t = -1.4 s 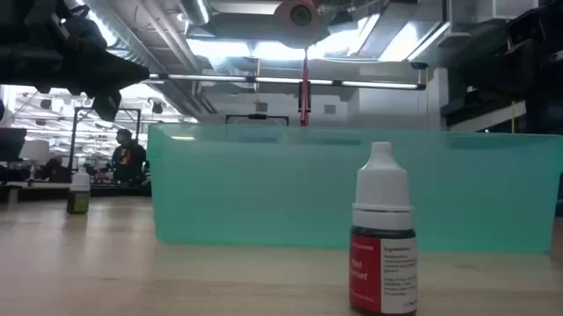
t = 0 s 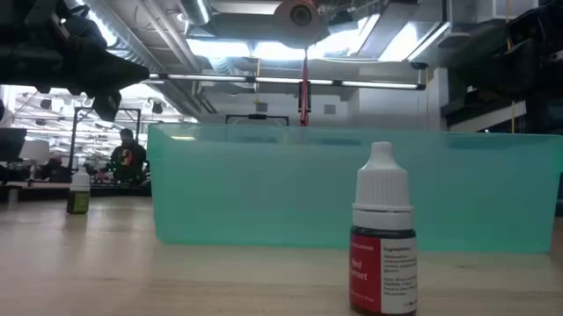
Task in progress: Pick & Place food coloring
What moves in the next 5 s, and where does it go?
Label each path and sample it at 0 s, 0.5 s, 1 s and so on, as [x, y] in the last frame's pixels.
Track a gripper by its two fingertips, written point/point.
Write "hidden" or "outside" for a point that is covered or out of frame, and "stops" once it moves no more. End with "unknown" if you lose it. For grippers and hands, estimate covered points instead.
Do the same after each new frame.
robot's right gripper: [457, 69]/[456, 70] [457, 69]/[456, 70] [457, 69]/[456, 70] [457, 69]/[456, 70] [457, 69]/[456, 70] [457, 69]/[456, 70] [457, 69]/[456, 70] [456, 70]/[455, 71] [442, 80]/[441, 81] stops

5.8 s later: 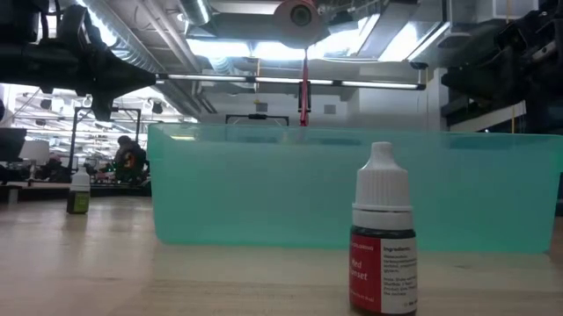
robot's left gripper: [157, 81]/[157, 80] [156, 60]/[155, 59] [169, 36]/[169, 28] [178, 61]/[176, 50] [170, 116]/[167, 111] [164, 164]/[162, 163] [160, 185]/[160, 185] [164, 190]/[165, 189] [165, 189]/[167, 189] [168, 188]/[168, 188] [213, 142]/[214, 140]
robot's right gripper: [443, 79]/[442, 80] [449, 61]/[448, 62] [439, 21]/[431, 34] [408, 3]/[402, 19] [399, 16]/[394, 30] stops

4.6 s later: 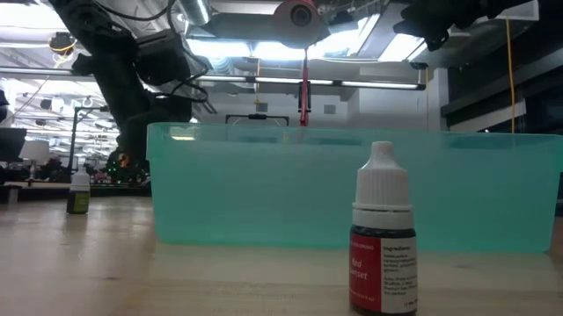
white-label food coloring bottle: hidden [227, 111] [236, 38] [243, 23] [271, 102] hidden hidden hidden hidden hidden hidden
robot's left gripper: [170, 187]/[171, 186] [223, 125]/[224, 122] [243, 36]/[242, 30] [241, 15]/[240, 6] [282, 99]/[283, 95] [270, 162]/[271, 160] [267, 170]/[268, 170] [259, 176]/[260, 177] [257, 192]/[258, 193] [247, 192]/[249, 194] [254, 119]/[260, 114]
robot's right gripper: [401, 15]/[394, 28] [401, 15]/[394, 28] [401, 15]/[394, 28] [406, 7]/[397, 24] outside/[406, 11] [429, 3]/[412, 20] [431, 7]/[414, 23] stops

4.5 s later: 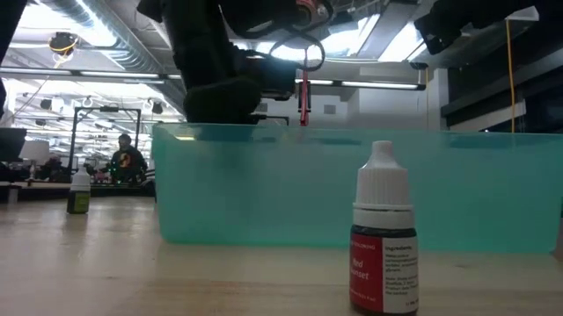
green-label food coloring bottle: [79, 191] [79, 191] [79, 191] [79, 191] [79, 191] [80, 191] [109, 157] [187, 68] [251, 29] [257, 69] hidden
robot's left gripper: [247, 192]/[249, 194] [254, 119]/[260, 114] [123, 83]/[122, 77] [80, 142]/[79, 139] [85, 183]/[85, 182] [84, 195]/[84, 195] [97, 184]/[97, 183] [196, 39]/[197, 32] [262, 9]/[264, 1] [255, 129]/[258, 126] [235, 183]/[238, 183]
robot's right gripper: [434, 7]/[416, 24] [434, 7]/[416, 24] [434, 7]/[416, 24] [434, 7]/[416, 24] [434, 7]/[416, 24] [434, 7]/[416, 24] [434, 7]/[416, 24] [434, 7]/[416, 24] [435, 6]/[417, 24] [448, 5]/[427, 24] [455, 12]/[433, 31]

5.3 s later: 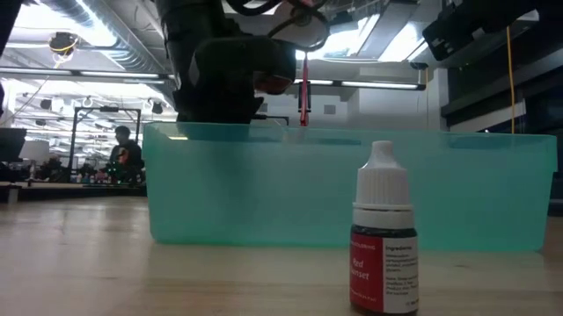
robot's left gripper: [240, 191]/[243, 191] [236, 193]/[243, 192] [228, 115]/[232, 109] outside outside outside outside outside outside outside outside

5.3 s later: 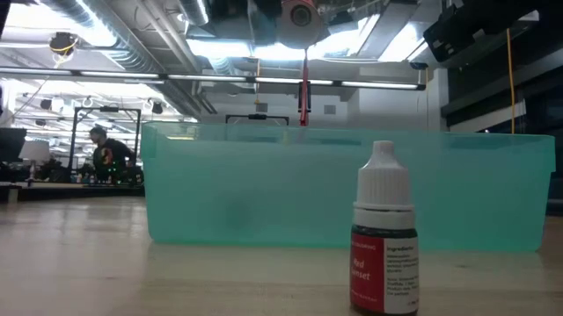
translucent teal plastic bin: [347, 187] [347, 187] [344, 187] [337, 187] [328, 187] stops
dark blue food coloring bottle: [262, 19] [235, 127] [219, 187] [214, 204] [207, 209] stops
robot's left gripper: [273, 27]/[275, 17] [249, 134]/[251, 128] [224, 178]/[224, 175] [232, 201]/[232, 198] [225, 189]/[224, 179] [274, 63]/[277, 40] outside outside outside [363, 123]/[384, 60] [368, 158]/[387, 125]
robot's right gripper: [457, 15]/[434, 33] [457, 15]/[434, 33] [457, 15]/[434, 33] [456, 15]/[434, 33] [456, 15]/[434, 33] [457, 16]/[434, 34] [457, 16]/[434, 34] [457, 16]/[434, 33] [458, 18]/[435, 35] [465, 27]/[442, 45] [466, 29]/[442, 46]

